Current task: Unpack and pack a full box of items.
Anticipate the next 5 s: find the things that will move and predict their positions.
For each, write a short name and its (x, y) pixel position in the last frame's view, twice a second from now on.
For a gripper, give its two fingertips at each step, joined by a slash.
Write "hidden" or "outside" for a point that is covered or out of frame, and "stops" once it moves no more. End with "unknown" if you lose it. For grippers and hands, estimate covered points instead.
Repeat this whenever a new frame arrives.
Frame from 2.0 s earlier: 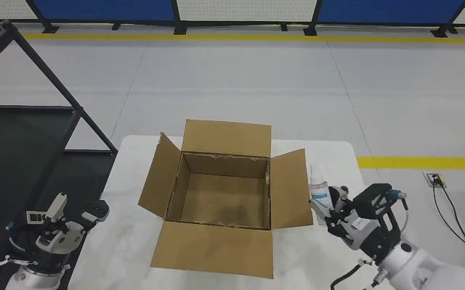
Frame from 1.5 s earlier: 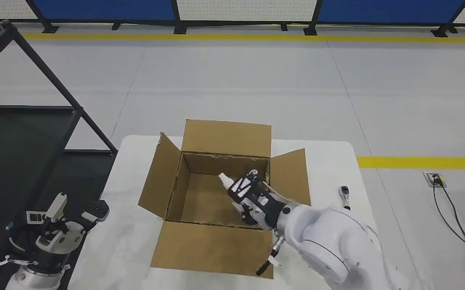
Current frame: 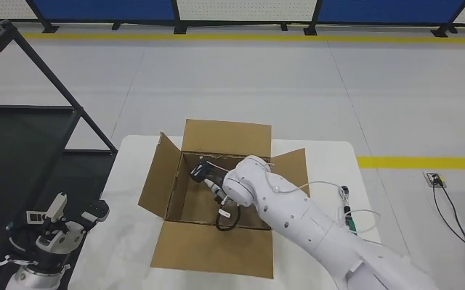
robot's right gripper: (218, 196)/(224, 188) (221, 197)/(227, 190) (222, 203)/(233, 190) (213, 205)/(232, 183) (199, 202)/(224, 174) (187, 199)/(216, 169) (196, 203)/(230, 172) (194, 197)/(230, 167) (272, 170)/(323, 152) (343, 183)/(386, 189) (336, 196)/(377, 201)

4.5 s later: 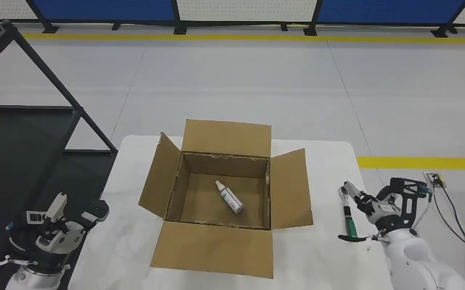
green-handled ratchet wrench: (348, 213) (348, 213) (348, 213) (348, 213) (348, 213) (348, 213) (349, 214) (350, 211) (348, 195) (330, 175) (278, 168)
robot's right gripper: (343, 183)/(386, 189) (336, 196)/(377, 201) (329, 200)/(371, 203) (340, 203)/(359, 204) (340, 203)/(358, 204) (340, 203)/(357, 204) (340, 204)/(354, 205) (346, 205)/(349, 205) (347, 183)/(350, 183) (329, 162)/(331, 161) (273, 156)/(275, 155)

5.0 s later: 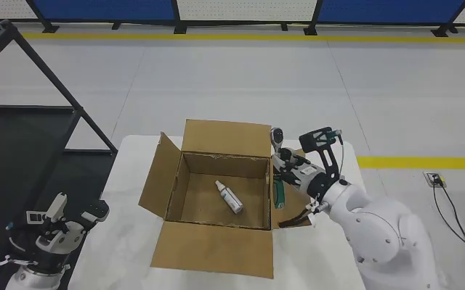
green-handled ratchet wrench: (278, 168) (278, 168) (242, 177) (212, 185) (210, 189) (217, 198) (219, 202) (221, 205) stops
robot's right gripper: (273, 156)/(275, 155) (273, 155)/(276, 154) (220, 161)/(222, 159) (202, 181)/(204, 178) (199, 183)/(201, 181) (209, 193)/(210, 191) (213, 198)/(215, 196) (213, 199)/(215, 197) (206, 203)/(216, 190) (194, 189)/(204, 175) (182, 185)/(194, 168)

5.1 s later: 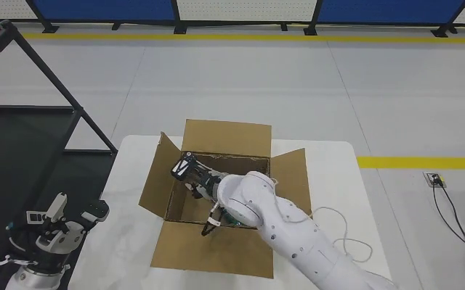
robot's left gripper: (104, 203)/(58, 195) (104, 203)/(58, 195) (111, 194)/(71, 186) (145, 190)/(126, 176) (147, 192)/(131, 178) (171, 192)/(167, 176) (181, 194)/(185, 176) (188, 193)/(193, 174) (190, 193)/(195, 172) (194, 194)/(202, 172) (193, 195)/(203, 173)
robot's right gripper: (185, 187)/(198, 170) (185, 204)/(214, 166) (183, 197)/(218, 156) (252, 184)/(274, 156) (270, 168)/(288, 150) (315, 164)/(325, 171) (277, 176)/(287, 178) (232, 186)/(243, 184) (223, 189)/(239, 188) (218, 198)/(238, 193) (215, 199)/(237, 194)

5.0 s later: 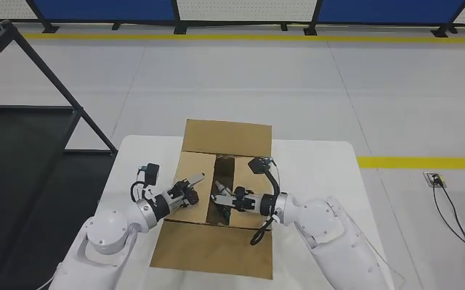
brown cardboard box: (220, 197) (220, 197) (220, 197) (220, 197) (220, 197) (220, 197) (220, 197) (222, 186) (221, 190) (220, 193) (220, 194)
robot's left gripper: (193, 195)/(203, 173) (194, 194)/(203, 171) (171, 184)/(162, 168) (130, 226)/(104, 220) (128, 232)/(109, 224) (150, 254)/(147, 248) (163, 256)/(158, 252) (163, 238)/(149, 235) (162, 215)/(145, 208) (167, 199)/(157, 189) (174, 193)/(168, 180)
robot's right gripper: (215, 199)/(237, 194) (214, 200)/(236, 194) (237, 179)/(249, 173) (276, 134)/(274, 141) (277, 133)/(274, 142) (281, 118)/(284, 134) (267, 121)/(273, 137) (274, 114)/(272, 130) (270, 121)/(266, 133) (260, 147)/(262, 152) (271, 132)/(267, 140)

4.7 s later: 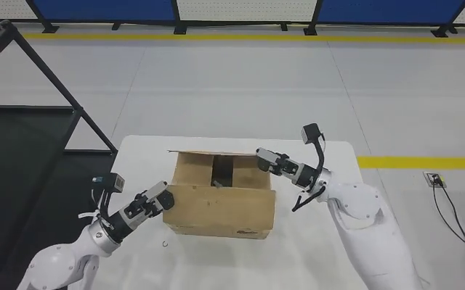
robot's left gripper: (170, 195)/(163, 183) (174, 193)/(167, 179) (176, 192)/(173, 176) (179, 190)/(179, 174) (181, 189)/(182, 173) (133, 182)/(114, 164) (117, 195)/(95, 174) (130, 202)/(116, 180) (143, 205)/(135, 181) (155, 198)/(149, 172) (160, 197)/(152, 171)
robot's right gripper: (258, 150)/(262, 158) (257, 130)/(263, 141) (243, 155)/(254, 166) (248, 150)/(252, 169) (244, 160)/(250, 179) (252, 162)/(256, 181) (250, 168)/(255, 185) (252, 169)/(256, 186) (251, 170)/(254, 186) (250, 171)/(253, 187) (247, 170)/(252, 187)

